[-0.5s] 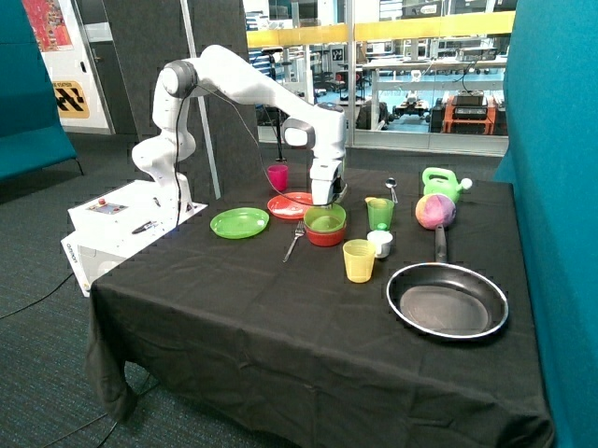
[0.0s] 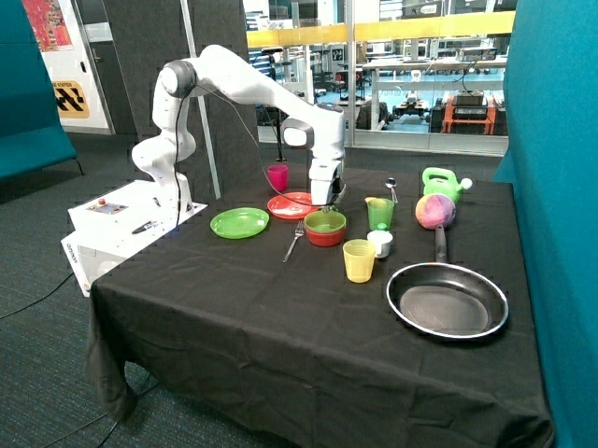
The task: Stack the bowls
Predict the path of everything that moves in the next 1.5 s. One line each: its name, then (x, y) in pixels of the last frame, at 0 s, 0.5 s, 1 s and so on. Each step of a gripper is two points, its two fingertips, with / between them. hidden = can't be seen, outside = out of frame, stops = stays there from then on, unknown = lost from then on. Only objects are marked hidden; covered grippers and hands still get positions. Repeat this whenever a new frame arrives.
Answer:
gripper: (327, 212)/(330, 206) (322, 210)/(326, 204) (313, 204)/(318, 197) (303, 199)/(307, 193)

